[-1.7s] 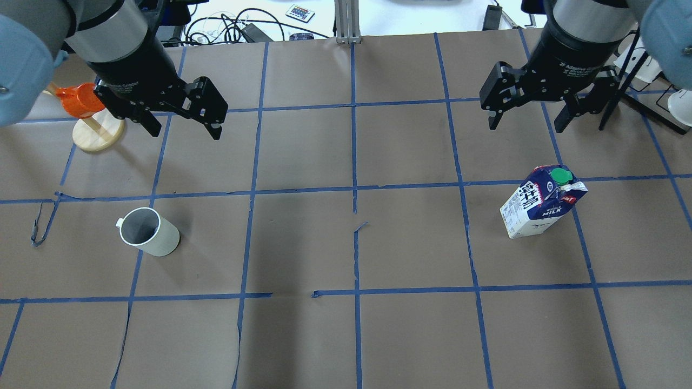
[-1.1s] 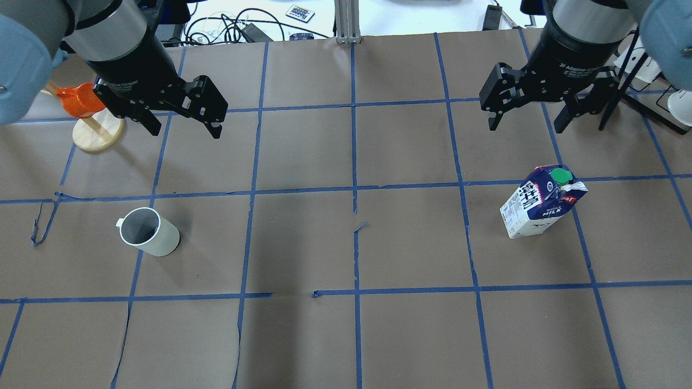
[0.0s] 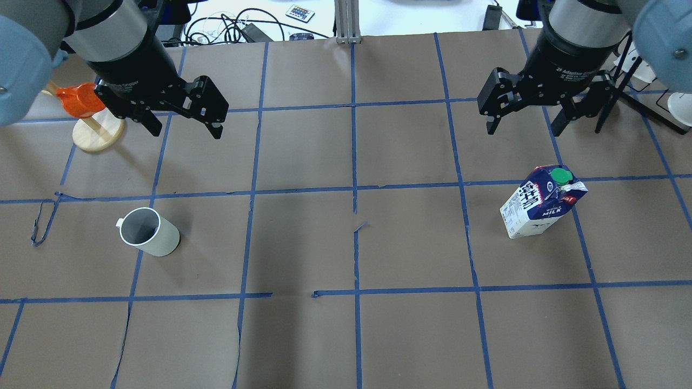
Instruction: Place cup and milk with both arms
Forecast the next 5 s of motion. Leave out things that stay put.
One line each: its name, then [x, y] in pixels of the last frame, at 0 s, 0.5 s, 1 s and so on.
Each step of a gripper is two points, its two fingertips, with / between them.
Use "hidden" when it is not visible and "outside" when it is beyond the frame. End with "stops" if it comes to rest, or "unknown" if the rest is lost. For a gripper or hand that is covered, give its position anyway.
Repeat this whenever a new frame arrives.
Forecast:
robot's left gripper: [161, 132]/[217, 134] [161, 131]/[217, 133] [161, 132]/[217, 134] [162, 133]/[217, 135] [162, 135]/[218, 136] [162, 156]/[216, 159] [143, 205]/[188, 210] [122, 231]/[160, 244] [132, 233]/[163, 244] [145, 237]/[161, 242] [153, 230]/[154, 230]
robot's right gripper: [491, 131]/[551, 133] [492, 137]/[551, 139] [500, 130]/[558, 131] [536, 132]/[595, 124] [536, 156]/[589, 148] [541, 177]/[591, 170] [533, 180]/[579, 175] [534, 184]/[576, 178] [539, 186]/[572, 182] [546, 185]/[567, 182] [549, 171]/[569, 168]

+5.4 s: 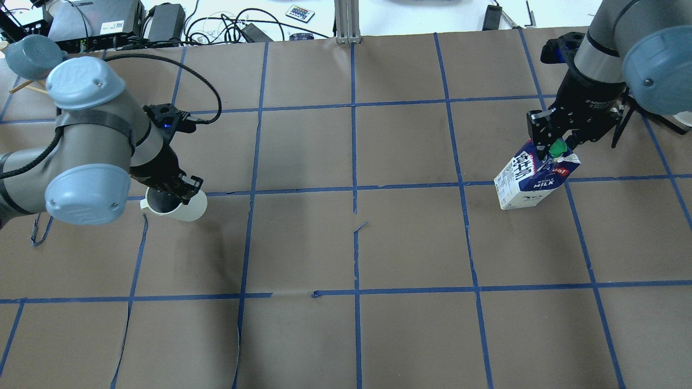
white mug: [175, 200] [268, 192] [318, 210] [355, 230] [360, 232] stops
blue and white milk carton with green cap: [534, 175] [510, 169] [491, 172] [470, 180] [452, 190] [434, 200] [422, 208] [413, 213] stops
robot's left gripper: [186, 199]/[188, 200] [283, 188]/[284, 188] [349, 216]/[351, 216] [367, 229]/[370, 230] [352, 216]/[382, 221] [297, 176]/[347, 178] [231, 166]/[286, 165] [178, 140]/[233, 138] [161, 108]/[217, 106] stops
robot's right gripper: [541, 158]/[561, 156] [518, 151]/[539, 152] [493, 151]/[513, 153] [472, 159]/[493, 161] [457, 168]/[478, 171] [433, 179]/[454, 181] [417, 190]/[437, 192] [407, 196]/[427, 199] [401, 193]/[424, 196] [395, 169]/[443, 175] [441, 138]/[493, 141]

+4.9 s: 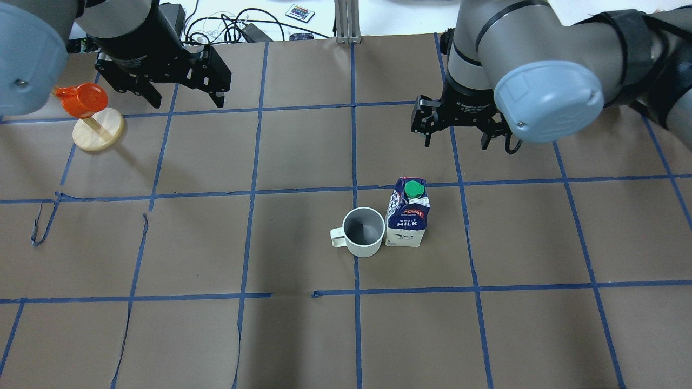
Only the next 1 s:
robot's right gripper: [427, 144]/[478, 147] [471, 124]/[527, 130] [484, 132]/[544, 138]

